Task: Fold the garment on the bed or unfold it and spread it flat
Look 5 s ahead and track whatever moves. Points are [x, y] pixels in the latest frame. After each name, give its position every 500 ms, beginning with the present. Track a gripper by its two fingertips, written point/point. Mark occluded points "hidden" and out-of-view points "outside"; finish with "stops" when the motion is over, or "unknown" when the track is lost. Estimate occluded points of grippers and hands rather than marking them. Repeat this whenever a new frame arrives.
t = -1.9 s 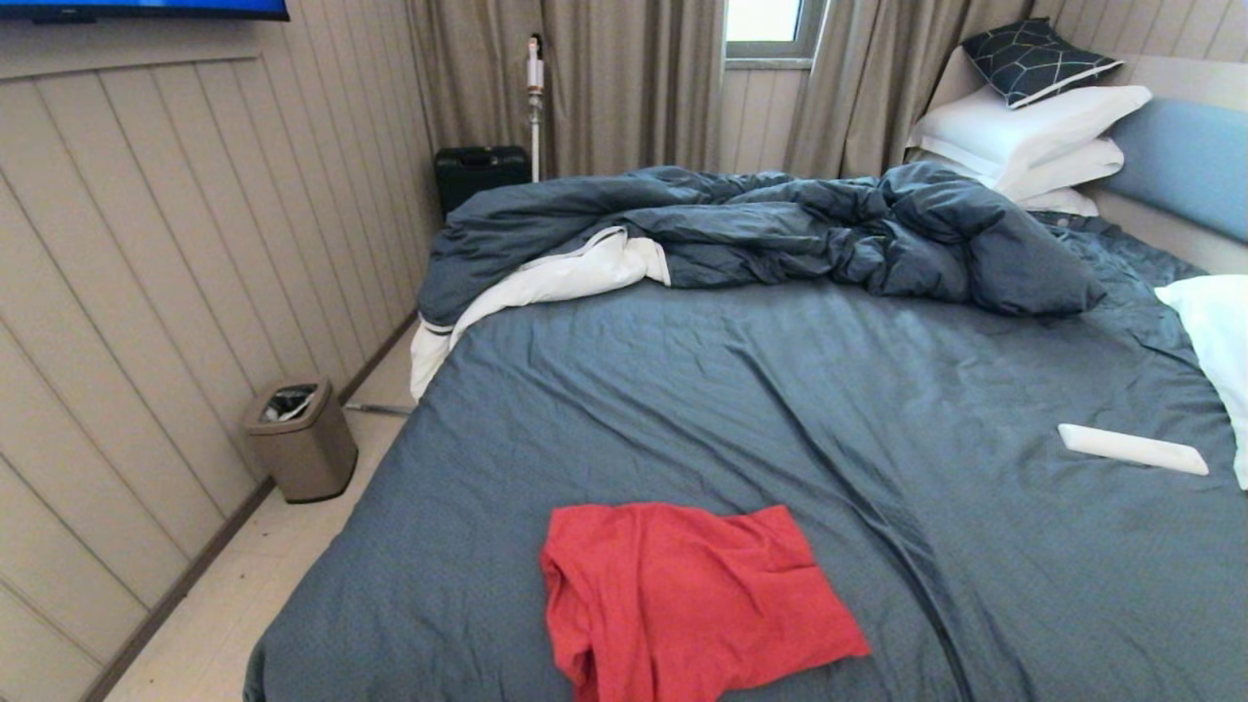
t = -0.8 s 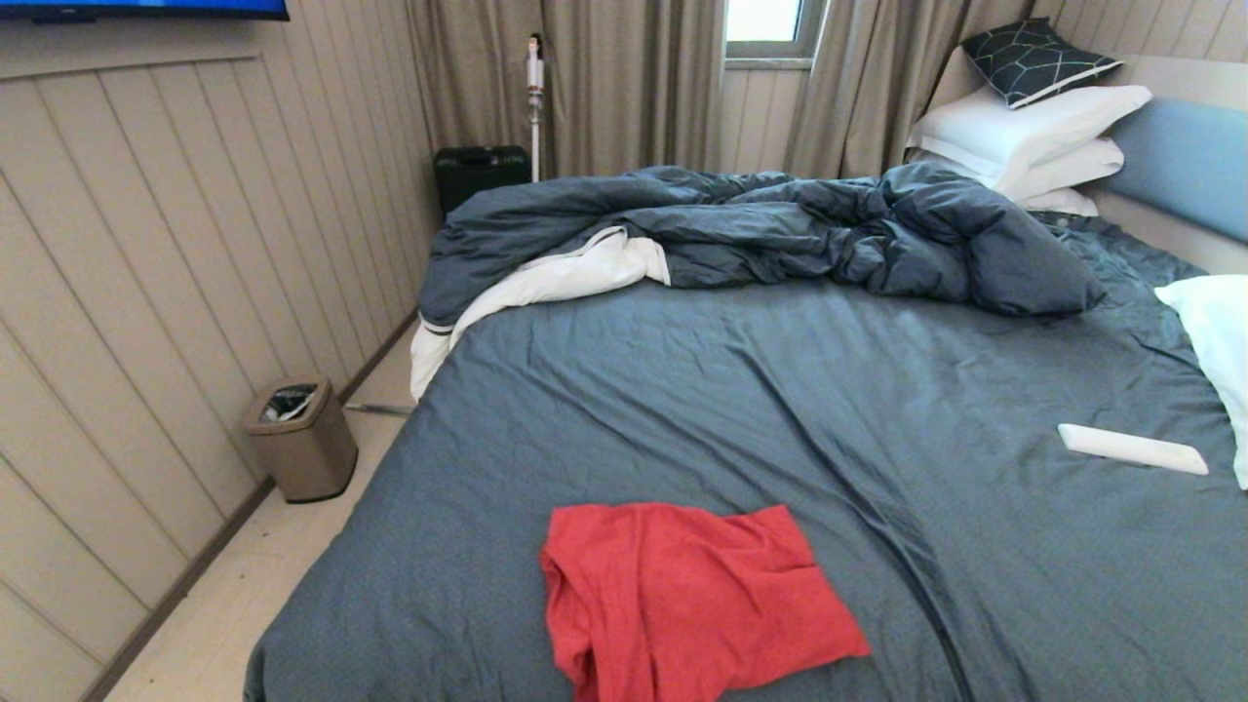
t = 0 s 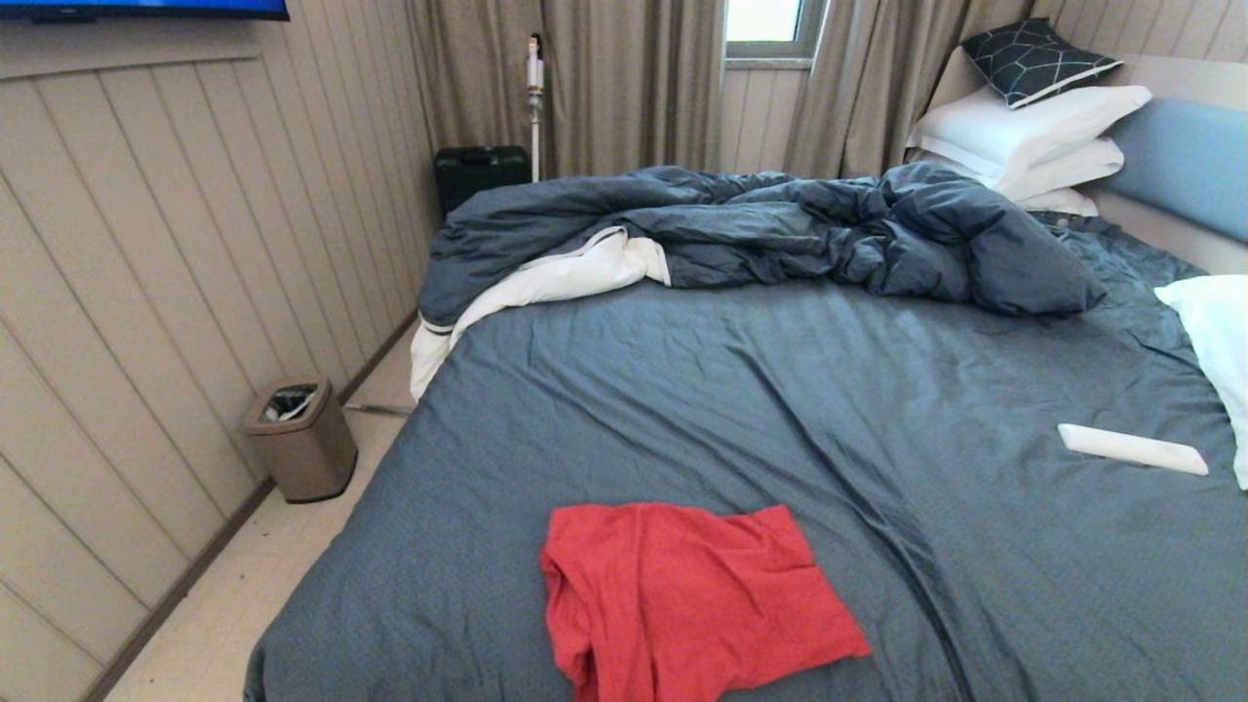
robot's right gripper: outside outside outside outside outside outside outside outside outside outside [1216, 631]/[1219, 631]

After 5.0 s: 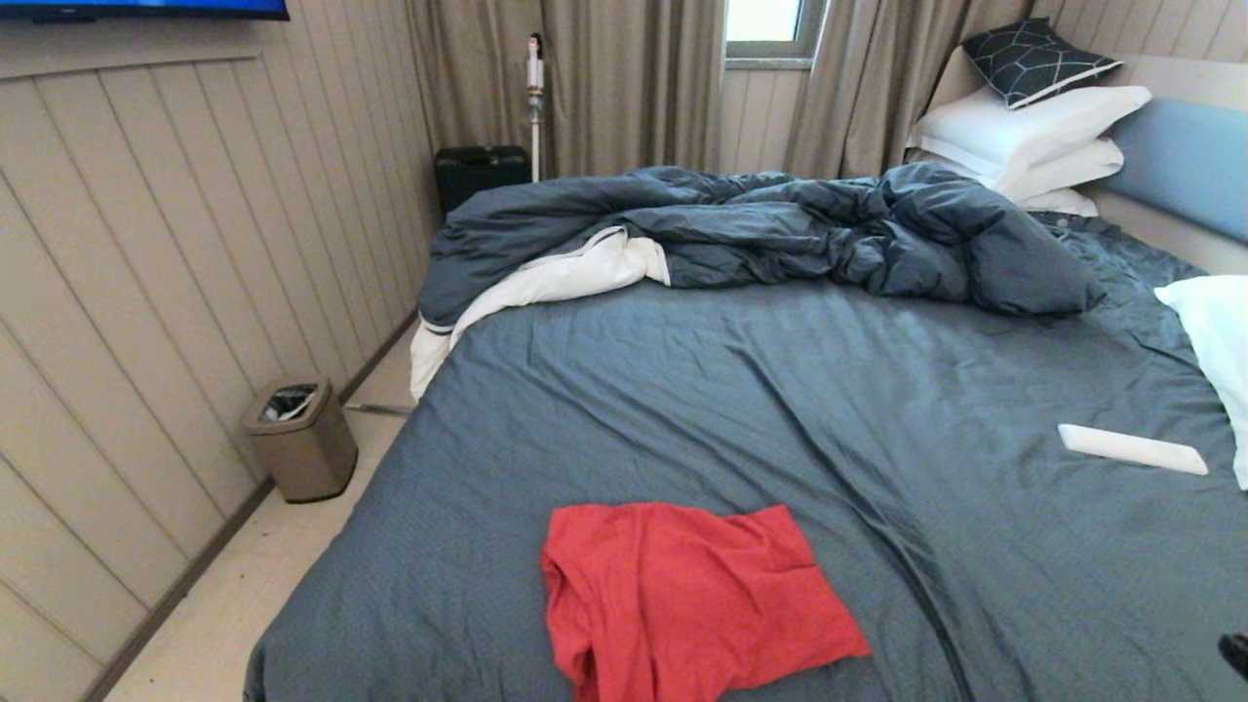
robot's right gripper: [1216, 631]/[1219, 631] [1043, 468]/[1047, 468] [823, 473]/[826, 472] [703, 531]/[719, 524] [617, 593]/[677, 555] [587, 616]/[662, 566] [582, 620]/[661, 566] [575, 624]/[655, 568] [596, 608]/[635, 581] [622, 592]/[627, 588] [686, 524]/[691, 522]

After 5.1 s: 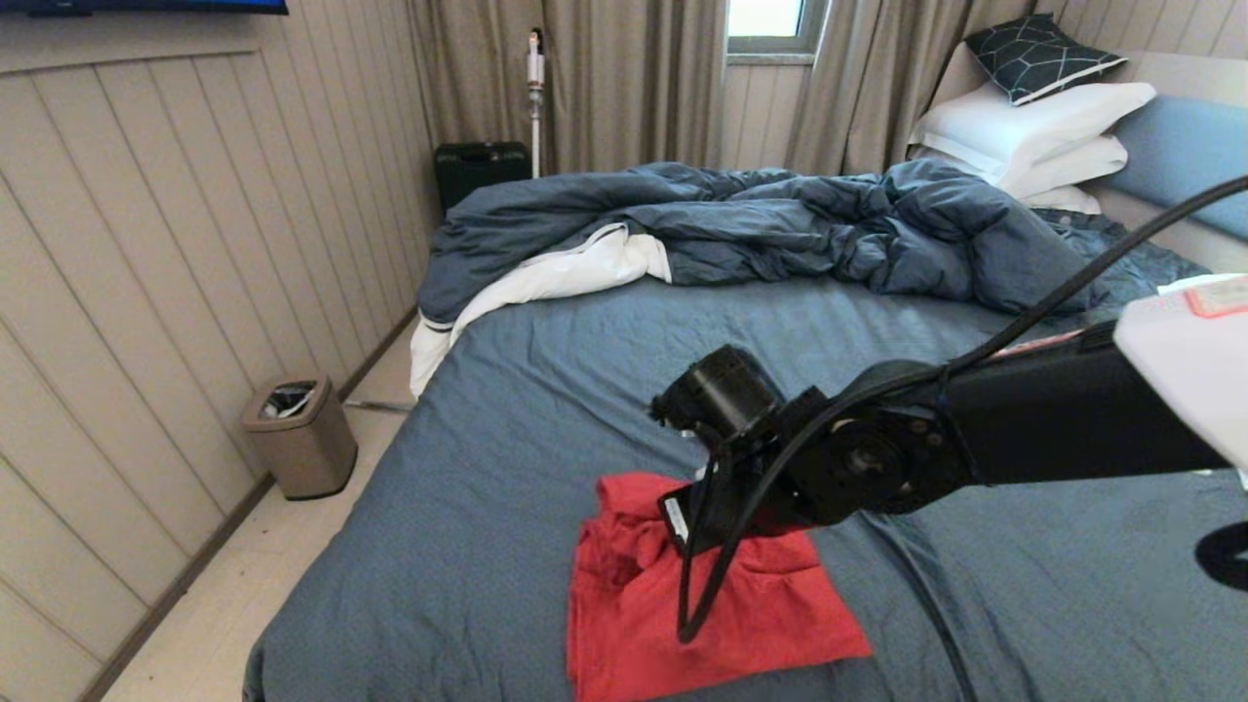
red garment: [702, 589] [722, 575] [755, 574] [770, 579] [778, 580] [801, 579] [815, 579] stops
robot's left gripper: outside outside outside outside outside outside outside outside outside outside [350, 633]/[352, 633]
robot's right gripper: [695, 515]/[700, 513] [801, 455]/[806, 454] [909, 446]/[915, 446] [946, 470]/[951, 470] [958, 480]/[1007, 482] [985, 449]/[1069, 454] [984, 488]/[1025, 488] [986, 513]/[989, 513] [977, 499]/[980, 499] [961, 417]/[964, 418] [940, 346]/[943, 346]

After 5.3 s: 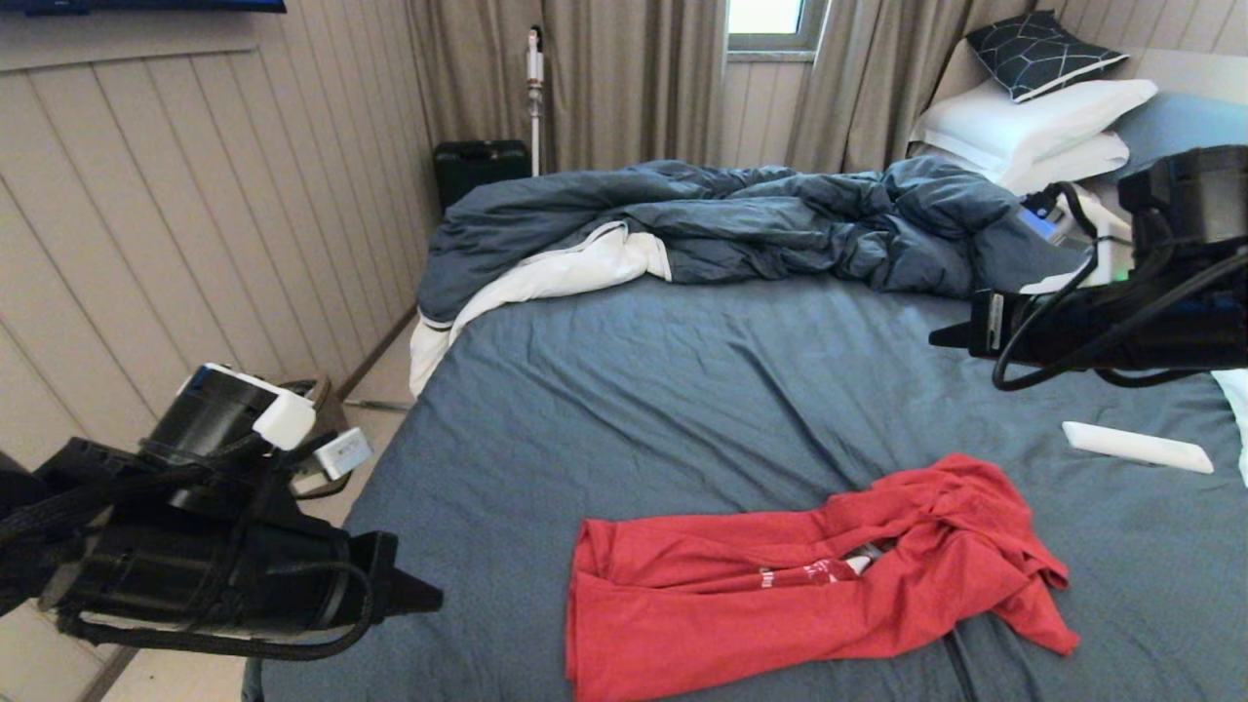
robot's left gripper: [398, 621]/[432, 615] [445, 617]/[521, 615] [485, 593]/[574, 598] [511, 599]/[603, 612] [521, 585]/[615, 596] [537, 592]/[633, 603] [548, 595]/[645, 608] [550, 597]/[646, 614] [551, 596]/[647, 615] [577, 599]/[629, 609] [604, 605]/[605, 605]
robot's right gripper: [932, 338]/[935, 338] [934, 331]/[937, 332] [941, 325]/[944, 326] [947, 323]/[950, 324] [951, 323]/[954, 324] [953, 323]/[956, 323] [958, 322]/[960, 323] [959, 322]/[961, 322] [963, 318]/[965, 319] [971, 314]/[974, 315] [977, 312]/[979, 313]

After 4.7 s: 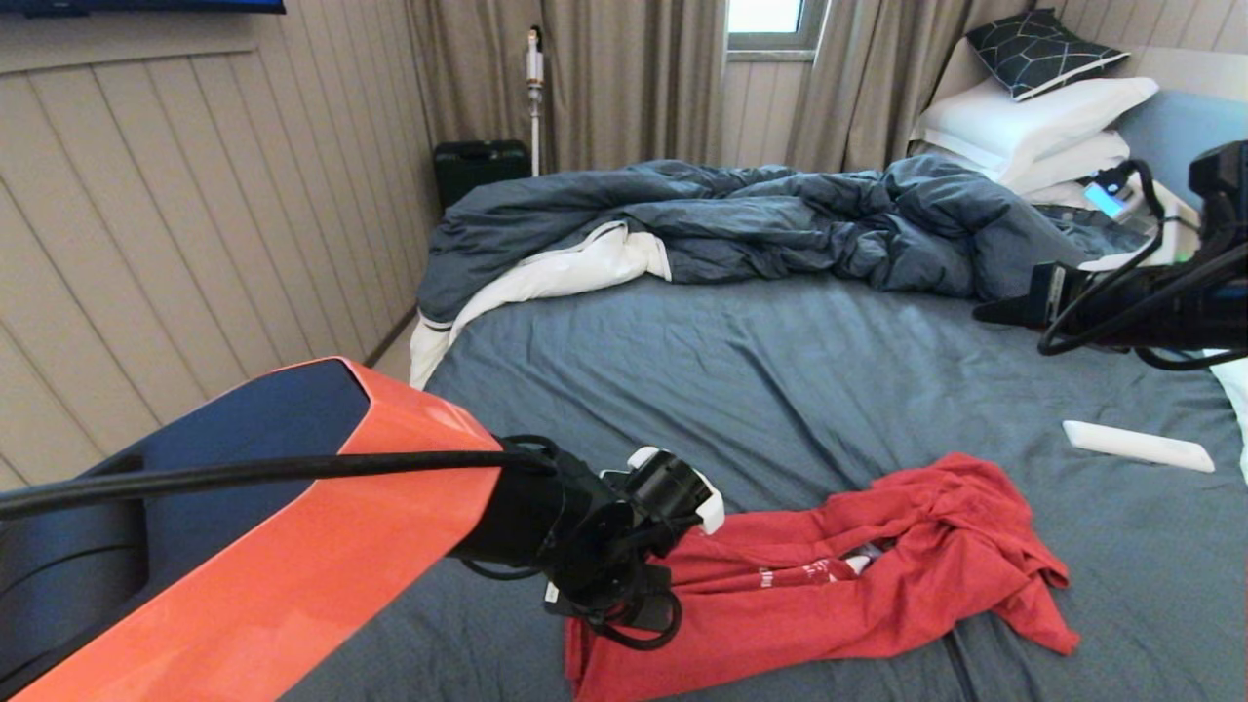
robot's left gripper: [597, 603]/[613, 606] [593, 598]/[595, 598] [548, 591]/[550, 592] [550, 592]/[580, 596] [530, 581]/[597, 595] [535, 591]/[619, 609] [536, 591]/[626, 613] [545, 595]/[609, 612] [581, 605]/[583, 606] [548, 588]/[550, 589] [496, 605]/[498, 605]
robot's right gripper: [974, 313]/[976, 314] [976, 312]/[978, 313] [975, 313]/[977, 314] [977, 312]/[979, 312] [980, 309]/[982, 310] [989, 306]/[991, 306] [999, 300]/[1002, 301] [1003, 296]/[1006, 297] stops

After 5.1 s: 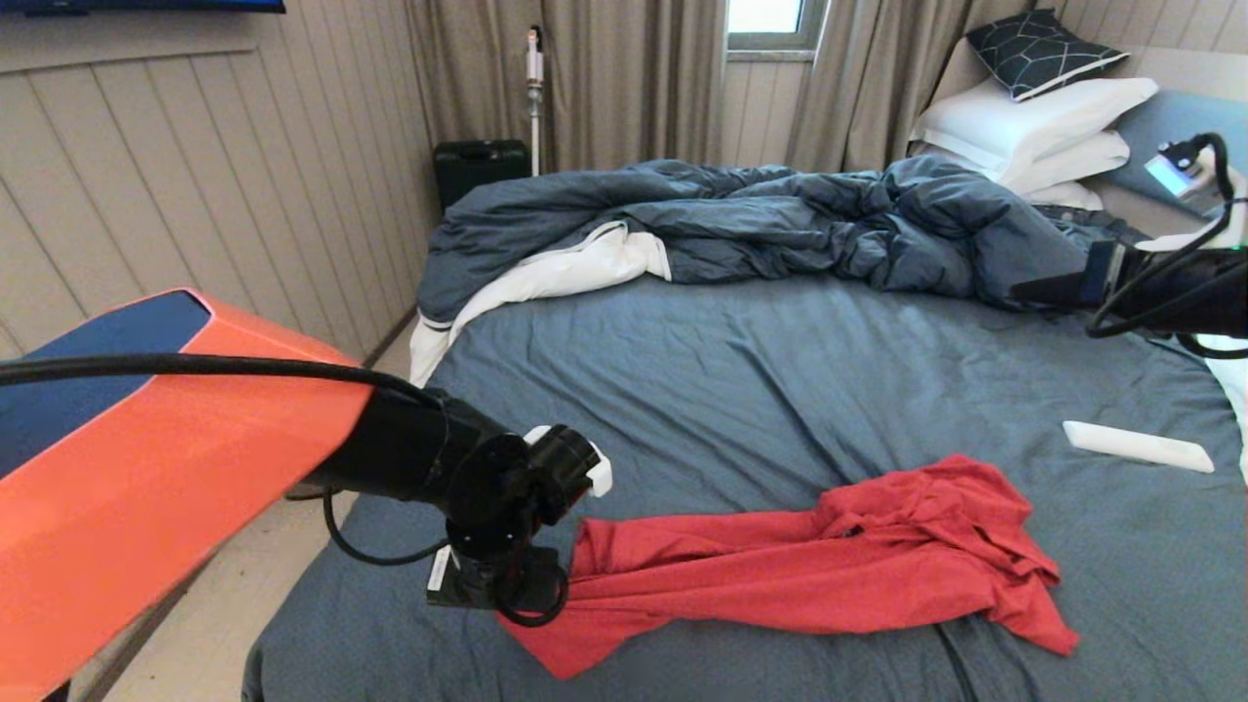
robot's left gripper: [486, 602]/[488, 602] [514, 614]/[517, 615] outside [547, 700]/outside [473, 638]/[576, 661] [299, 646]/[426, 639] [289, 646]/[422, 634] [294, 648]/[427, 636] [301, 639]/[431, 622] [334, 602]/[454, 581] [391, 555]/[496, 540]
robot's right gripper: [1008, 292]/[1010, 293] [1004, 296]/[1006, 297] [1003, 296]/[1005, 297] [1000, 299]/[1002, 300] [945, 358]/[947, 358] outside outside outside outside outside [923, 574]/[926, 574]

